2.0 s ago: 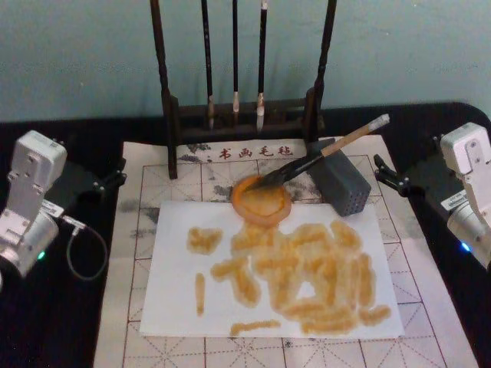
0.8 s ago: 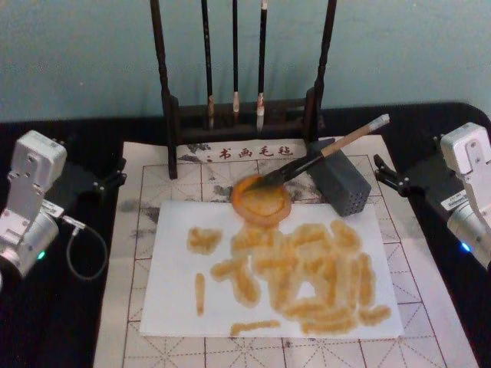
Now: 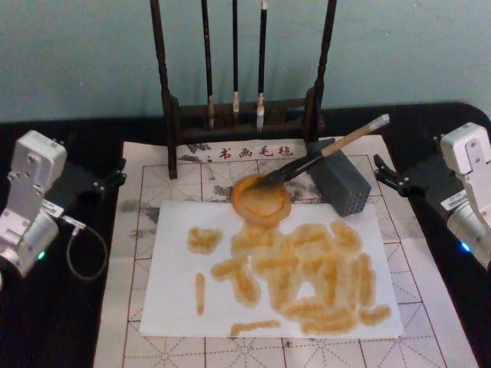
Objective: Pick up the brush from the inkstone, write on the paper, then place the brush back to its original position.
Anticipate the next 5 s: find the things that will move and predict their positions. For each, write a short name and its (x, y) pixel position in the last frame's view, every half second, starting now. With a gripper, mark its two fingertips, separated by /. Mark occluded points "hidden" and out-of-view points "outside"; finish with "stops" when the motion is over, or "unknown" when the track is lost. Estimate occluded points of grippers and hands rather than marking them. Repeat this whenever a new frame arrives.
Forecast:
robot's right gripper: (378, 156)/(422, 131) (378, 156)/(422, 131) (370, 156)/(414, 135) (358, 143)/(396, 139) (355, 126)/(385, 138) (348, 123)/(375, 140) (340, 118)/(366, 137) (340, 115)/(363, 138) (339, 113)/(361, 137) (342, 110)/(363, 135) (344, 109)/(365, 135)

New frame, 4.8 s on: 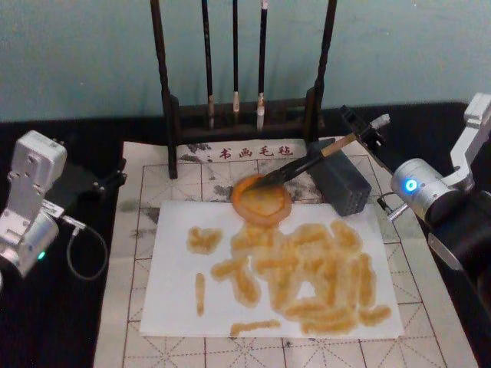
large calligraphy brush with wooden handle: (315, 157) (315, 157) (315, 157) (315, 157) (315, 156) (314, 153) (312, 137) (313, 133) (315, 130) (310, 132) (302, 139)
robot's right gripper: (344, 109)/(364, 135) (345, 109)/(365, 135) (347, 112)/(361, 131) (352, 119)/(357, 126) (353, 120)/(357, 125) (353, 116)/(357, 121) (346, 91)/(350, 96) (335, 80)/(341, 83) (337, 81)/(344, 83) (348, 76)/(354, 77) (336, 76)/(343, 75)

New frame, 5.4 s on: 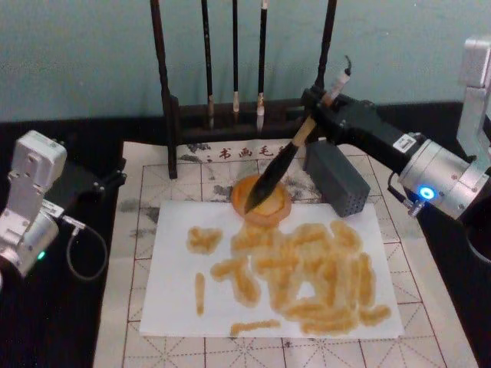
large calligraphy brush with wooden handle: (295, 145) (271, 168) (249, 193) (246, 205) (243, 217) (240, 228) (240, 231) (245, 232) (255, 227) (265, 210) (277, 185)
robot's right gripper: (309, 91)/(315, 88) (268, 120)/(274, 114) (250, 144)/(255, 137) (241, 165)/(245, 158) (240, 176)/(245, 168) (238, 180)/(242, 173) (237, 183)/(241, 176) (243, 185)/(247, 177) (253, 180)/(257, 172) (264, 172)/(269, 164) (279, 138)/(284, 130)

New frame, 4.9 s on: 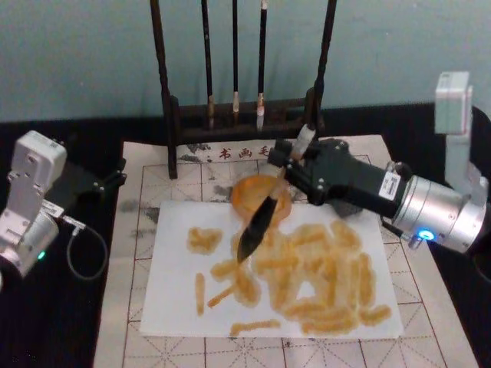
large calligraphy brush with wooden handle: (272, 197) (294, 150) (312, 126) (308, 131) (307, 135) (305, 137) (304, 140) (305, 142) (306, 147) stops
robot's right gripper: (273, 150)/(279, 142) (310, 87)/(316, 82) (331, 71)/(337, 70) (332, 80)/(338, 82) (331, 87)/(337, 90) (331, 90)/(336, 93) (329, 94)/(335, 98) (331, 98)/(337, 101) (335, 103)/(341, 106) (336, 106)/(341, 110) (333, 105)/(341, 111)

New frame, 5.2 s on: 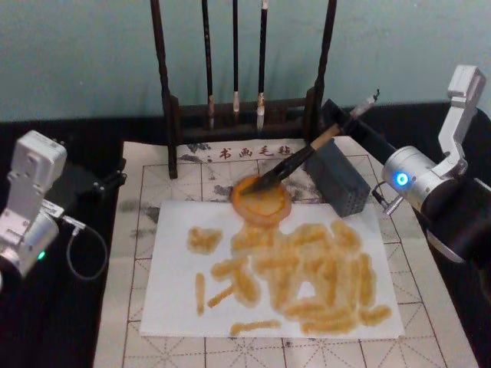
robot's right gripper: (330, 103)/(343, 112) (324, 99)/(350, 115) (326, 99)/(352, 117) (333, 104)/(359, 124) (337, 112)/(362, 132) (347, 120)/(370, 144) (348, 137)/(376, 156) (326, 172)/(370, 161) (324, 187)/(368, 167) stops

